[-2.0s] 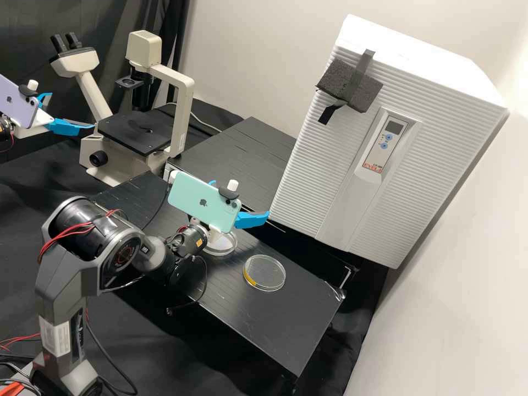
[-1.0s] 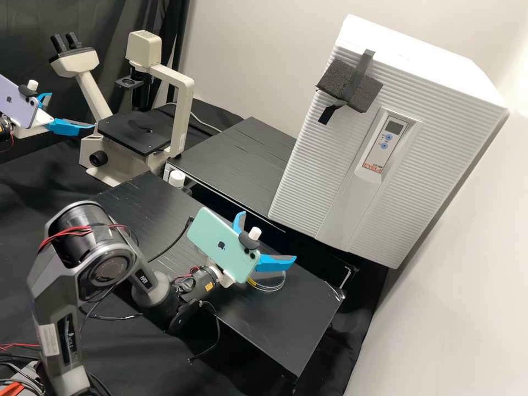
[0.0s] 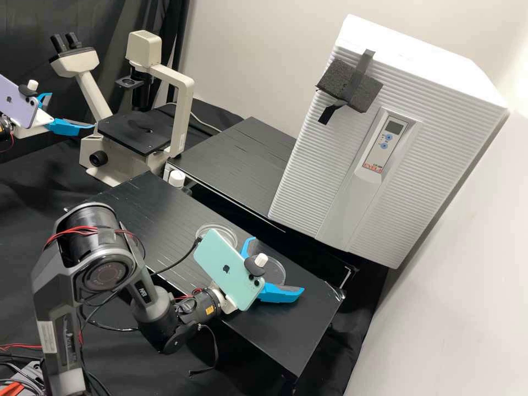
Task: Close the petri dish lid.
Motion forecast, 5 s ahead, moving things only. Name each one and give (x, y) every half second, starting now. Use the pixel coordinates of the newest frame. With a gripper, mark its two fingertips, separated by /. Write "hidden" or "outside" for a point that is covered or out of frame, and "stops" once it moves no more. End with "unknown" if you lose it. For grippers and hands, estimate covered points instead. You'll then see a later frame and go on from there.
clear petri dish lid with yellow tape: (264, 273) (264, 273) (264, 273) (264, 273) (264, 273) (265, 273) (261, 263) (251, 239) (210, 210) (217, 212) (220, 222)
robot's right gripper: (297, 295)/(249, 242) (290, 298)/(242, 245) (287, 300)/(236, 251) (284, 291)/(244, 256) (283, 290)/(246, 257) (283, 290)/(246, 257) (283, 288)/(246, 256) (271, 255)/(230, 221) (233, 216)/(187, 193) (238, 215)/(194, 194) (242, 225)/(199, 204)

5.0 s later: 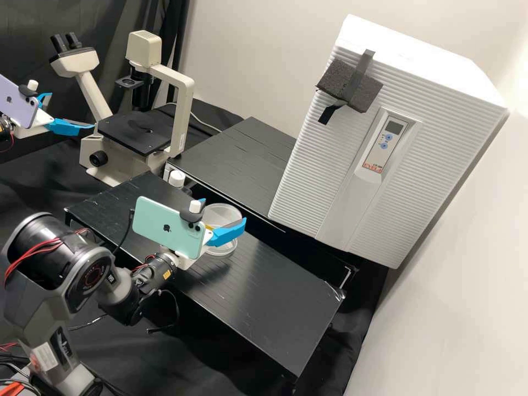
clear petri dish lid with yellow tape: (220, 222) (224, 234) (218, 234) (217, 236) (217, 238) (217, 238) (217, 238) (217, 238) (217, 238) (216, 238) (203, 240)
clear petri dish base: (216, 240) (216, 240) (216, 240) (216, 240) (216, 240) (216, 240) (216, 240) (216, 240) (216, 241) (215, 241) (203, 242)
robot's right gripper: (242, 225)/(199, 204) (245, 239)/(203, 217) (239, 239)/(197, 217) (245, 251)/(186, 219) (245, 256)/(187, 223) (244, 258)/(186, 225) (239, 250)/(197, 227) (236, 249)/(194, 226) (235, 253)/(193, 230) (236, 253)/(194, 230) (223, 250)/(175, 232)

